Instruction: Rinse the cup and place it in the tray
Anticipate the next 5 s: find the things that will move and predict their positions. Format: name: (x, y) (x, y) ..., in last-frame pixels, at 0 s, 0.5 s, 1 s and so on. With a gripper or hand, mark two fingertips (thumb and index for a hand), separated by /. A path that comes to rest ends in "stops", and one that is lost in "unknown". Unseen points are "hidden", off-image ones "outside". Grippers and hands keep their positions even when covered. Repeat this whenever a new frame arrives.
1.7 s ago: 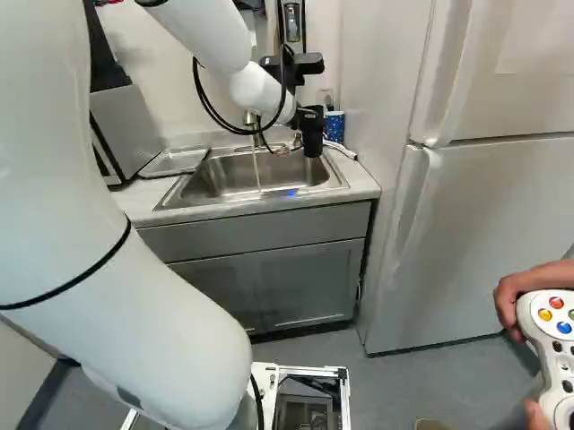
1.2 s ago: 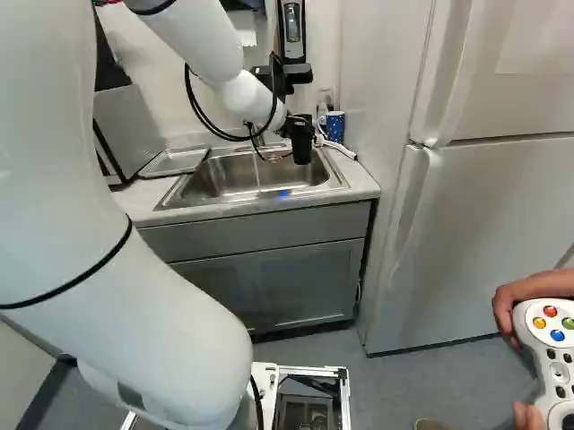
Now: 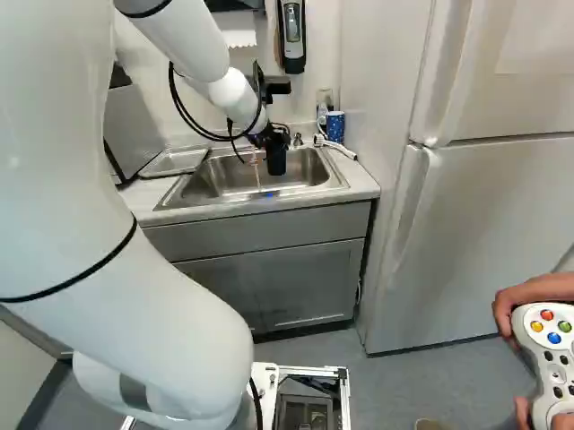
black cup: (275, 154) (265, 155) (259, 157) (257, 160) (254, 163) stops
black robot gripper: (265, 143)/(288, 142) (254, 145)/(277, 143) (249, 147)/(271, 145) (246, 149)/(268, 148) (243, 152)/(266, 150) stops
hand (upper in image) on the left: (572, 315)/(515, 348) (572, 324)/(517, 352) (572, 332)/(516, 352) (570, 341)/(512, 352) (568, 349)/(509, 351) (558, 337)/(504, 338) (543, 310)/(498, 316) (528, 283)/(491, 295) (522, 277)/(488, 291) (521, 283)/(484, 297) (516, 282)/(478, 294)
hand (lower in image) on the right: (556, 420)/(519, 399) (552, 421)/(523, 402) (548, 421)/(522, 403) (544, 421)/(518, 403) (540, 421)/(515, 403) (541, 397)/(513, 387) (545, 357)/(514, 361) (548, 316)/(515, 335) (551, 305)/(519, 329) (550, 312)/(523, 337) (544, 309)/(519, 334)

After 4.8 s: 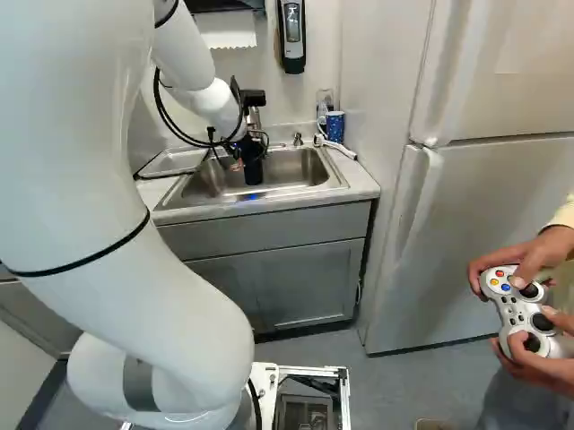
black cup: (253, 164) (253, 164) (253, 164) (253, 164) (253, 164) (250, 164) (247, 164) (239, 162) (228, 157) (220, 150) (214, 139)
black robot gripper: (242, 153)/(265, 151) (242, 153)/(265, 151) (242, 153)/(265, 151) (242, 153)/(265, 151) (242, 153)/(265, 151) (239, 153)/(261, 151) (235, 153)/(258, 151) (227, 152)/(250, 149) (215, 148)/(238, 144) (206, 139)/(229, 135) (203, 127)/(225, 125)
hand (upper in image) on the left: (516, 284)/(479, 296) (517, 280)/(477, 292) (517, 276)/(476, 289) (518, 272)/(474, 286) (513, 267)/(469, 280) (511, 268)/(466, 279) (509, 270)/(463, 277) (502, 262)/(459, 270) (498, 252)/(455, 260) (500, 248)/(454, 255) (500, 245)/(455, 252)
hand (lower in image) on the right: (544, 310)/(519, 335) (543, 307)/(518, 332) (543, 303)/(516, 328) (542, 300)/(515, 325) (540, 292)/(510, 319) (535, 298)/(505, 318) (529, 303)/(501, 317) (523, 297)/(495, 308) (518, 283)/(491, 294) (518, 272)/(493, 285) (514, 269)/(492, 281)

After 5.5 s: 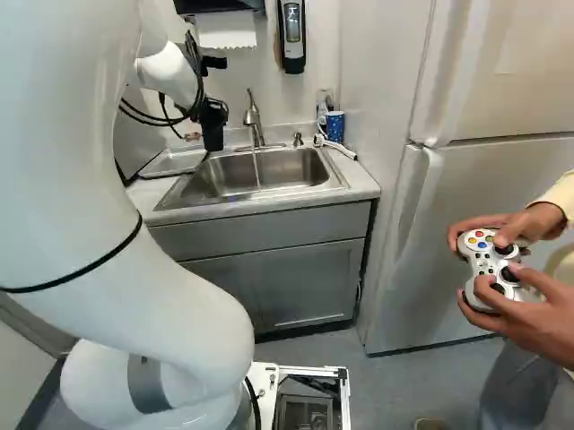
black cup: (212, 128) (209, 117) (207, 107) (206, 107) (205, 106) (205, 105) (203, 103) (202, 102) (201, 98) (201, 95) (201, 94)
black robot gripper: (200, 116)/(223, 114) (197, 104)/(221, 102) (195, 95)/(219, 93) (195, 94)/(219, 94) (196, 92)/(220, 95) (197, 89)/(221, 97) (201, 87)/(220, 100) (205, 85)/(220, 103) (210, 84)/(217, 107) (214, 84)/(212, 107) (216, 85)/(209, 107)
hand (upper in image) on the left: (499, 242)/(453, 250) (502, 248)/(457, 255) (505, 252)/(462, 264) (503, 247)/(465, 266) (506, 248)/(469, 269) (509, 251)/(473, 272) (507, 251)/(472, 273) (505, 252)/(472, 273) stops
hand (lower in image) on the right: (511, 267)/(487, 279) (511, 276)/(484, 286) (510, 288)/(475, 299) (500, 300)/(464, 300) (502, 304)/(468, 303) (507, 307)/(474, 305) (505, 307)/(473, 305) (503, 306)/(472, 305) (505, 309)/(475, 308) (505, 310)/(475, 310) (504, 316)/(471, 313)

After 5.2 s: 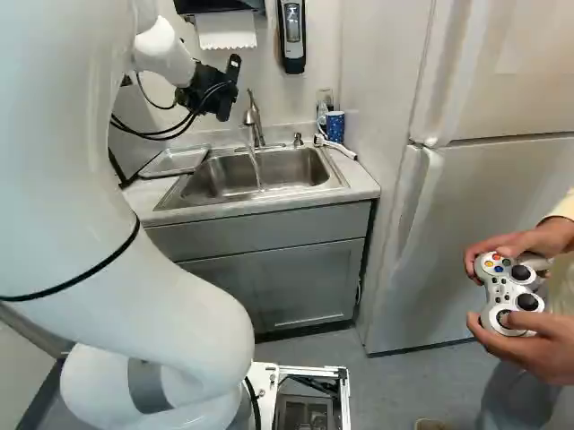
black cup: (201, 93) (201, 93) (201, 94) (201, 98) (202, 100) (203, 102) (204, 104) (205, 106) (206, 107) (203, 107) (197, 107)
black robot gripper: (216, 85)/(208, 107) (216, 85)/(208, 107) (215, 84)/(210, 107) (212, 84)/(215, 107) (207, 85)/(218, 105) (203, 86)/(221, 101) (199, 88)/(221, 98) (197, 90)/(220, 96) (195, 93)/(219, 94) (191, 95)/(215, 94) (184, 95)/(209, 93)
hand (upper in image) on the left: (500, 252)/(471, 276) (500, 251)/(471, 276) (495, 250)/(468, 277) (491, 262)/(467, 280) (501, 265)/(470, 280) (506, 269)/(472, 282) (507, 269)/(472, 281) (506, 269)/(472, 282) (503, 268)/(470, 282) (503, 270)/(470, 283) (505, 274)/(472, 285)
hand (lower in image) on the right: (503, 319)/(470, 314) (502, 320)/(469, 317) (503, 325)/(469, 313) (503, 328)/(471, 314) (506, 330)/(473, 317) (509, 333)/(476, 321) (509, 333)/(477, 321) (510, 333)/(476, 326) (507, 333)/(473, 328) (510, 327)/(471, 328) (518, 318)/(470, 331)

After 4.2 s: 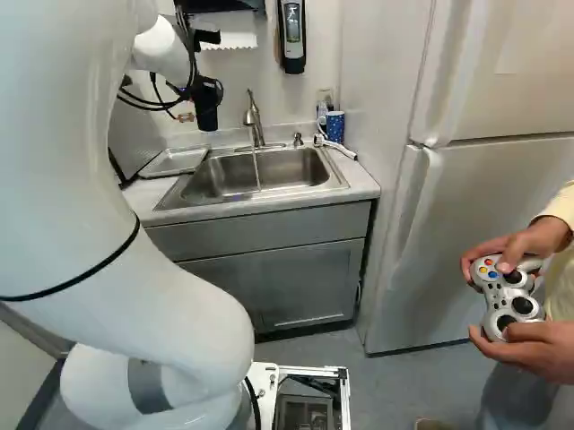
black cup: (206, 107) (200, 107) (194, 107) (188, 111) (181, 117) (176, 123) (178, 129) (182, 136) (183, 142) (183, 145) (181, 147)
black robot gripper: (195, 94)/(219, 94) (188, 95)/(212, 94) (182, 96)/(206, 93) (175, 100)/(199, 97) (168, 106)/(192, 102) (164, 113)/(187, 109) (166, 119)/(188, 116) (169, 127)/(191, 124) (171, 133)/(193, 129) (167, 135)/(199, 131) (161, 134)/(205, 130)
hand (upper in image) on the left: (501, 268)/(468, 281) (504, 272)/(471, 284) (506, 275)/(473, 287) (507, 278)/(476, 288) (509, 279)/(478, 289) (509, 280)/(480, 290) (510, 284)/(482, 293) (504, 281)/(484, 296) (500, 276)/(484, 296) (502, 274)/(484, 292) (511, 262)/(487, 277)
hand (lower in image) on the right: (506, 332)/(472, 327) (513, 323)/(471, 329) (521, 314)/(470, 331) (524, 311)/(471, 334) (524, 311)/(474, 336) (524, 310)/(475, 337) (527, 313)/(477, 342) (526, 317)/(481, 349) (523, 316)/(479, 349) (528, 311)/(483, 339) (540, 295)/(491, 317)

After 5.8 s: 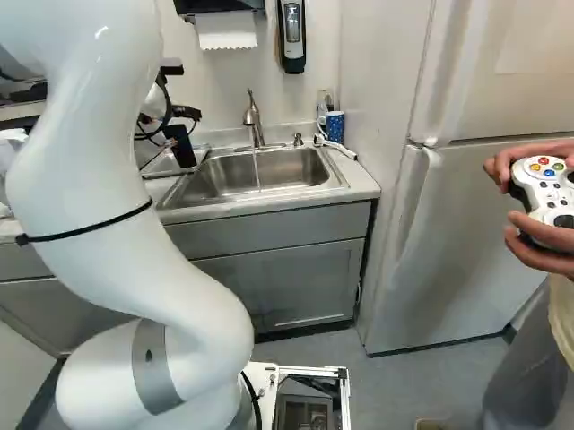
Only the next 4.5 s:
black robot gripper: (153, 120)/(201, 115) (156, 108)/(204, 104) (163, 97)/(213, 93) (170, 86)/(222, 82) (179, 73)/(233, 70) (187, 71)/(242, 68) (191, 72)/(246, 69) (195, 74)/(249, 71) stops
hand (upper in image) on the left: (569, 163)/(503, 191) (572, 167)/(505, 191) (572, 166)/(502, 193) (564, 166)/(497, 193) (559, 161)/(496, 192) (562, 163)/(497, 191) (563, 171)/(500, 195) (563, 177)/(502, 198) (560, 176)/(499, 198) (561, 172)/(498, 197)
hand (lower in image) on the right: (572, 215)/(510, 215) (572, 217)/(513, 216) (572, 217)/(509, 216) (572, 216)/(504, 215) (572, 216)/(503, 212) (572, 218)/(503, 212) (572, 231)/(496, 226) (572, 241)/(490, 236) (572, 236)/(493, 229) (572, 227)/(494, 223)

